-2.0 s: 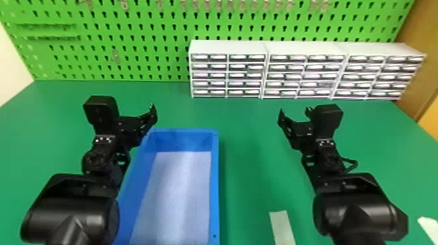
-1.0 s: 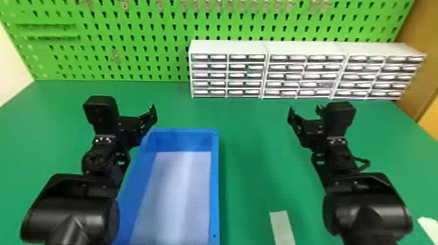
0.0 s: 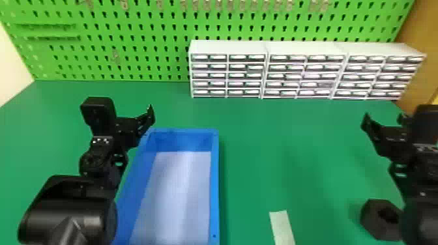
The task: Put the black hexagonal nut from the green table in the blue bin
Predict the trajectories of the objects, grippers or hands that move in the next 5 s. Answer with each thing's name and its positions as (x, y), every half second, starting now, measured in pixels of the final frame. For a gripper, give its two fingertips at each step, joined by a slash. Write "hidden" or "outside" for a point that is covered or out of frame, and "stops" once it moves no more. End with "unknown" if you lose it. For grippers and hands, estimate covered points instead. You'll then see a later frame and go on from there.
robot's right gripper: (368, 114)/(398, 115) (399, 134)/(431, 136) (410, 153)/outside (393, 173)/(422, 175) (394, 194)/(421, 195) (383, 204)/(409, 203) (383, 206)/(409, 204) (380, 212)/(405, 210) (380, 220)/(405, 218) (379, 220)/(402, 219) (381, 214)/(404, 212)

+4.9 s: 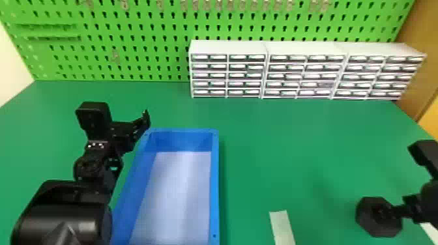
black hexagonal nut: (378, 217) (378, 217) (378, 218) (377, 219) (376, 220) (376, 199) (376, 179) (354, 152) (332, 125) (307, 101) (270, 94)
robot's right gripper: (381, 215)/(404, 213) (381, 214)/(404, 212) (379, 214)/(401, 212) (381, 218)/(391, 217) (381, 218)/(389, 217) (383, 203)/(391, 202) (382, 174)/(390, 173) (366, 134)/(374, 132) (338, 111)/(346, 108) (313, 96)/(320, 93) (276, 87)/(282, 83)

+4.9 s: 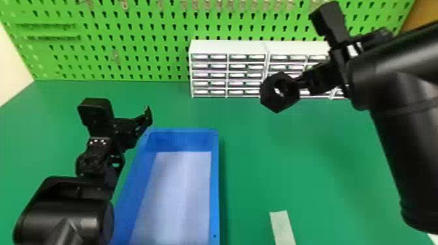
black hexagonal nut: (279, 92) (234, 103) (205, 130) (180, 157) (178, 169) (178, 180) (178, 185) stops
robot's right gripper: (284, 87)/(290, 84) (237, 98)/(242, 94) (199, 125)/(204, 120) (184, 150)/(189, 145) (181, 165)/(186, 160) (180, 172)/(185, 166) (178, 176)/(194, 157) (179, 173)/(196, 154) (190, 134)/(210, 118) (205, 104)/(227, 93) (229, 86)/(252, 77)

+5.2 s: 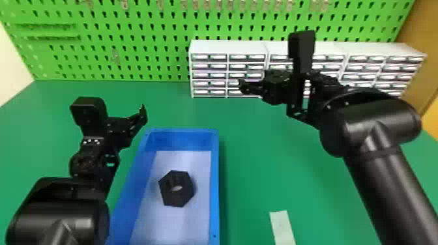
robot's left gripper: (105, 104)/(141, 105) (104, 103)/(141, 105) (105, 103)/(141, 105) (105, 102)/(142, 104) (105, 99)/(141, 101) (109, 101)/(144, 104) (115, 105)/(150, 108) (116, 113)/(151, 116) (115, 112)/(150, 115) (116, 107)/(150, 110) (117, 103)/(152, 106)
robot's right gripper: (240, 81)/(263, 73) (263, 76)/(288, 71) (276, 81)/(304, 77) (287, 89)/(316, 86) (284, 96)/(313, 94) (289, 101)/(318, 99) (296, 106)/(325, 104) (293, 117)/(323, 115) (292, 114)/(321, 112) (292, 110)/(321, 108) (296, 107)/(325, 105)

